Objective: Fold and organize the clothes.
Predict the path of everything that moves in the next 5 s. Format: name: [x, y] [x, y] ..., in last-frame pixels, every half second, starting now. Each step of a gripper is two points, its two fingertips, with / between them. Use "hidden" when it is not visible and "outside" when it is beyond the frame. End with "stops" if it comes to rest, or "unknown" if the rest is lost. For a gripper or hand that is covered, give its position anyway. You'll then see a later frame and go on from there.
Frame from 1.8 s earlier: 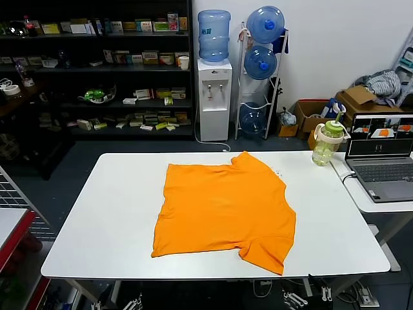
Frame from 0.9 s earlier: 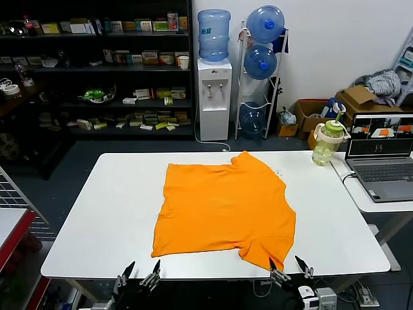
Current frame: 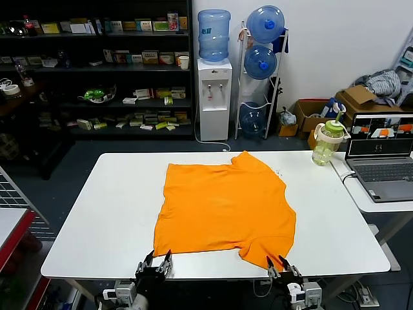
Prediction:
orange T-shirt: [228, 211] [227, 213] [227, 217] [226, 222] [226, 215] [225, 209] stops
left gripper: [154, 250]/[170, 249] [156, 252]/[163, 252] [157, 255]/[159, 255] [156, 255]/[158, 255] [156, 240]/[159, 240] [157, 225]/[160, 226] [152, 222]/[161, 223] [145, 229]/[162, 231] [146, 228]/[167, 229] [152, 230]/[166, 230] [155, 231]/[160, 231]
right gripper: [267, 256]/[279, 255] [275, 260]/[280, 259] [280, 263]/[282, 262] [281, 259]/[283, 259] [275, 237]/[278, 237] [269, 215]/[272, 215] [268, 205]/[277, 205] [273, 214]/[291, 214] [275, 225]/[295, 225] [281, 231]/[295, 230] [288, 231]/[293, 231]

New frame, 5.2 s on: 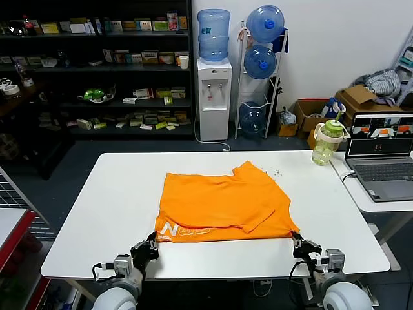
orange T-shirt: [225, 206] [226, 214] [227, 218] [227, 222] [228, 227] stops
left gripper: [155, 231]/[157, 232] [145, 238]/[148, 239] [147, 223]/[156, 223] [150, 209]/[164, 208] [152, 194]/[172, 192] [156, 188]/[175, 187] [159, 189]/[177, 189] [166, 189]/[173, 189] [168, 188]/[172, 188] [164, 187]/[177, 188] [164, 188]/[179, 188]
right gripper: [291, 231]/[294, 231] [301, 243]/[303, 243] [290, 222]/[298, 222] [279, 201]/[293, 201] [268, 180]/[288, 181] [255, 178]/[272, 177] [253, 180]/[267, 176] [256, 182]/[262, 180] [257, 180]/[262, 179] [252, 179]/[266, 178] [252, 181]/[265, 179]

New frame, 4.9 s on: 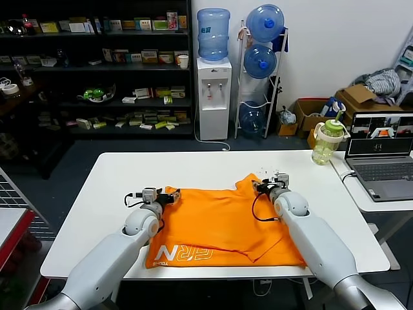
orange T-shirt: [228, 227] [228, 227] [228, 227] [228, 228] [227, 234] [227, 237] [228, 240] [228, 240] [228, 240] [228, 240] [197, 238]
left gripper: [163, 188]/[180, 189] [169, 187]/[175, 188] [167, 188]/[170, 188] [162, 192]/[165, 193] [157, 204]/[160, 204] [153, 214]/[162, 214] [149, 224]/[164, 224] [148, 230]/[169, 229] [152, 233]/[169, 232] [158, 236]/[164, 235] [129, 231]/[133, 231]
right gripper: [252, 180]/[266, 179] [255, 182]/[260, 181] [259, 181]/[262, 180] [268, 187]/[271, 187] [276, 202]/[280, 202] [278, 210]/[288, 209] [279, 217]/[297, 217] [282, 223]/[305, 222] [283, 226]/[308, 226] [283, 227]/[307, 228] [278, 225]/[302, 225]

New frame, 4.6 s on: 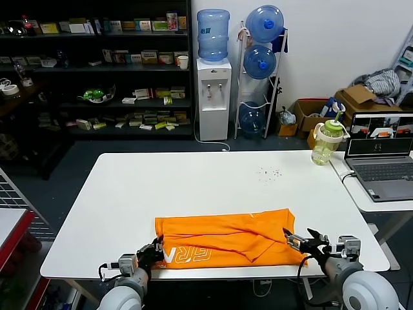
orange T-shirt: [228, 240] [189, 238] [151, 235] [126, 233] [144, 234] [153, 235] stops
left gripper: [159, 236]/[163, 236] [121, 229]/[125, 229] [83, 222]/[86, 223] [67, 213]/[71, 214] [121, 221]/[124, 221] [154, 223]/[158, 223] [163, 220]/[172, 219] [145, 219]/[162, 219] [123, 222]/[144, 223] [116, 223]/[136, 225] [118, 225]/[133, 226]
right gripper: [283, 227]/[307, 228] [277, 224]/[301, 225] [271, 221]/[295, 222] [269, 222]/[293, 221] [274, 228]/[298, 229] [275, 232]/[300, 233] [273, 233]/[298, 234] [271, 234]/[295, 234] stops

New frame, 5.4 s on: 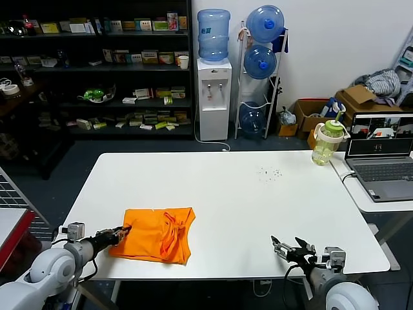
orange T-shirt: [154, 235] [154, 235] [122, 225] [90, 219] [88, 218] [100, 218] [152, 217] [197, 215] [211, 215] [216, 218] [216, 218]
left gripper: [124, 226]/[132, 227] [127, 223]/[131, 224] [96, 212]/[100, 212] [64, 207]/[68, 208] [67, 203]/[71, 204] [100, 206]/[103, 207] [164, 204]/[167, 206] [213, 201]/[217, 202] [225, 198]/[229, 199] [196, 204]/[207, 202] [140, 217]/[162, 214]
right gripper: [271, 236]/[295, 237] [270, 234]/[294, 235] [274, 215]/[298, 214] [275, 210]/[300, 209] [275, 213]/[300, 212] [274, 215]/[300, 214] [277, 217]/[303, 217] [279, 219]/[305, 219] [280, 218]/[305, 218] [289, 214]/[315, 213] [303, 216]/[331, 214]

